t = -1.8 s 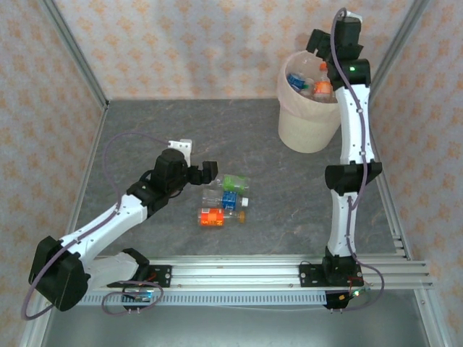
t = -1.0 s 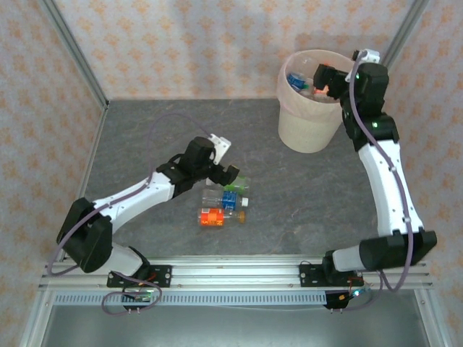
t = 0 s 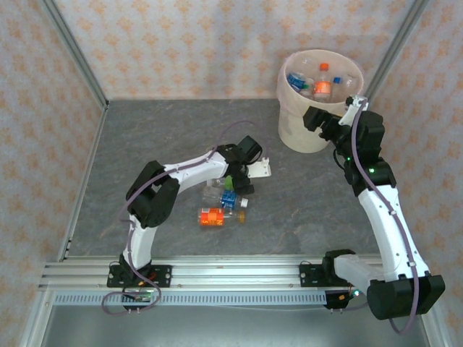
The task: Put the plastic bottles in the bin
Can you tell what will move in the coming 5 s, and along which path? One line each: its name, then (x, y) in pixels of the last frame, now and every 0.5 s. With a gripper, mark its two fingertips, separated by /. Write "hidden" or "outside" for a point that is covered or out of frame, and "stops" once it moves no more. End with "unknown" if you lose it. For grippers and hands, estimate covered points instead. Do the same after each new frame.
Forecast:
green-label plastic bottle: (228, 183) (231, 166) (233, 150) (236, 133) (224, 140) (222, 137) (227, 135) (280, 103) (314, 85) (320, 87) (321, 95)
robot's left gripper: (245, 167)/(248, 188) (241, 165)/(244, 180) (239, 150)/(245, 161) (230, 110)/(243, 115) (212, 123)/(225, 121) (205, 121)/(218, 118) (211, 120)/(223, 117) (202, 122)/(227, 120) (182, 137)/(208, 134) (173, 142)/(200, 139) (170, 145)/(197, 141)
robot's right gripper: (311, 109)/(336, 116) (311, 109)/(335, 117) (308, 111)/(332, 119) (275, 132)/(295, 135) (230, 148)/(250, 142) (216, 147)/(232, 137) (218, 146)/(230, 141) (270, 114)/(283, 114) (316, 80)/(331, 83) (322, 77)/(340, 79) (327, 76)/(350, 80)

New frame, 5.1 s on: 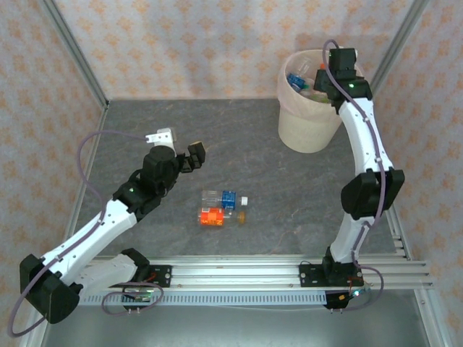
blue-label plastic bottle: (224, 200) (224, 200) (224, 200) (224, 200) (234, 187) (251, 167) (267, 146) (312, 89) (329, 63) (325, 68) (322, 79)
orange-label plastic bottle: (220, 216) (220, 216) (220, 216) (220, 216) (220, 215) (221, 213) (221, 212) (222, 211) (224, 210) (237, 207) (259, 202)
robot's left gripper: (170, 148)/(197, 144) (164, 163)/(191, 154) (157, 192)/(181, 177) (181, 222)/(203, 210) (179, 239)/(204, 230) (181, 238)/(206, 231) (182, 233)/(208, 230) (182, 232)/(208, 229) (182, 232)/(208, 229) (191, 218)/(216, 213) (193, 209)/(217, 202)
robot's right gripper: (325, 79)/(351, 83) (293, 108)/(321, 106) (241, 181)/(257, 162) (223, 206)/(231, 188) (222, 203)/(229, 186) (232, 180)/(241, 170) (259, 147)/(274, 142) (302, 89)/(319, 90) (324, 52)/(340, 56) (317, 68)/(333, 71) (315, 65)/(340, 71)

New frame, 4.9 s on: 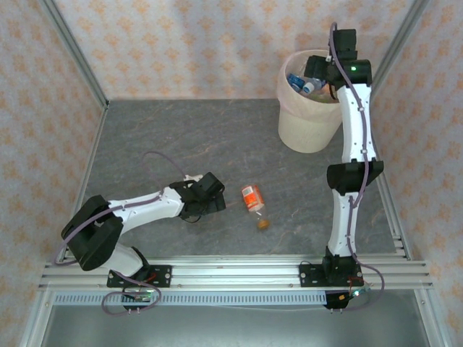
orange-label plastic bottle: (255, 205) (275, 193) (292, 183) (296, 183) (297, 178) (296, 162) (294, 146) (317, 94) (329, 71) (321, 82) (310, 88)
robot's left gripper: (193, 209)/(218, 203) (197, 206)/(221, 200) (196, 201)/(221, 195) (195, 201)/(220, 195) (195, 201)/(220, 196) (196, 197)/(221, 193) (194, 196)/(219, 192) (187, 190)/(212, 183) (180, 192)/(205, 184) stops
robot's right gripper: (312, 68)/(337, 73) (316, 72)/(347, 77) (282, 161)/(306, 164) (280, 171)/(303, 172) (282, 170)/(306, 170) (282, 191)/(305, 187) (287, 178)/(300, 178) (319, 70)/(335, 73) (327, 62)/(342, 71) (323, 63)/(342, 79) (335, 64)/(359, 83)

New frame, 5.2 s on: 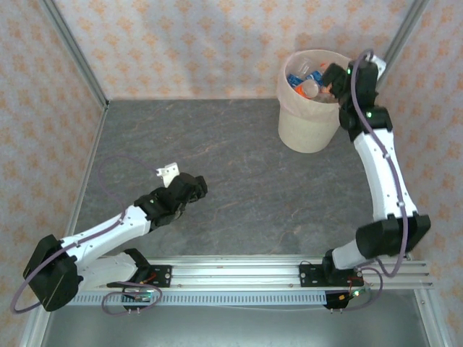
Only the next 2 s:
robot's left gripper: (174, 190)/(198, 181) (120, 166)/(147, 153) (129, 172)/(154, 167) (138, 165)/(164, 162) (139, 161)/(164, 159)
robot's right gripper: (335, 71)/(361, 88) (332, 131)/(356, 145) (322, 166)/(346, 176) (315, 161)/(338, 168) (315, 159)/(339, 166)

